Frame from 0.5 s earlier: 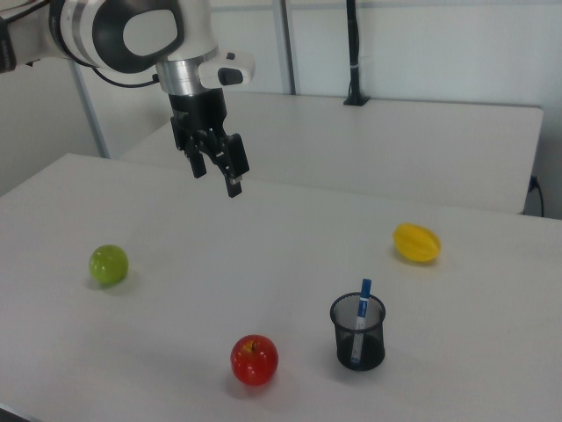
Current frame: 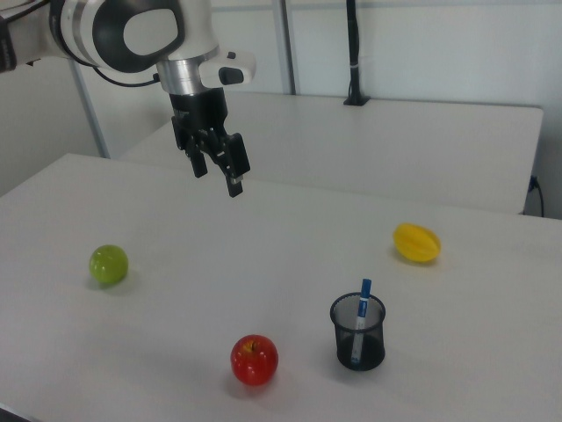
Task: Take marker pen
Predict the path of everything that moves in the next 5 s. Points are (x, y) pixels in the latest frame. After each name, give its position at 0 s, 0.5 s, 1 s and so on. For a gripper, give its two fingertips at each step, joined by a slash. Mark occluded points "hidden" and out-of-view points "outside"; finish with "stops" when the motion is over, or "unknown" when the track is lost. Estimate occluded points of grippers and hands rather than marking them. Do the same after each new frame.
blue and white marker pen: (361, 321) (361, 321) (361, 321) (361, 321) (361, 321) (361, 321) (362, 321) (364, 306) (366, 283) (338, 263) (270, 246)
gripper: (236, 194)/(205, 177) (272, 196)/(238, 179) (361, 263)/(317, 243) (398, 294)/(358, 274) (398, 297)/(365, 280) (389, 293)/(358, 278) (380, 291)/(367, 285) (379, 290)/(371, 286) (382, 269)/(374, 265) (379, 211)/(371, 208) (302, 196)/(294, 193)

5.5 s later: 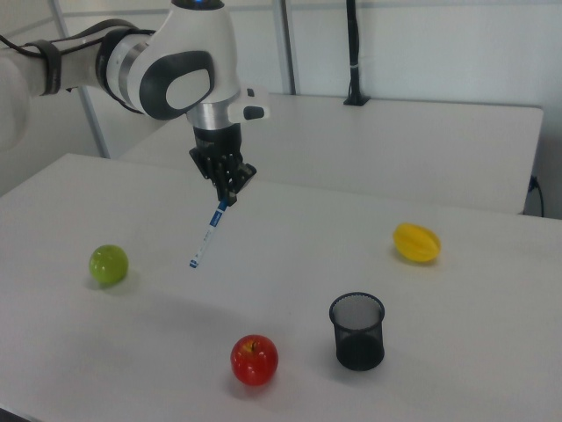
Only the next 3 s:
blue and white marker pen: (210, 231) (198, 258) (188, 282) (191, 291) (194, 299) stops
gripper: (233, 204)/(226, 201) (220, 236)/(213, 234) (208, 259)/(202, 257) (215, 267)/(200, 261) (225, 258)/(194, 246) (231, 228)/(201, 213) (222, 209)/(192, 191)

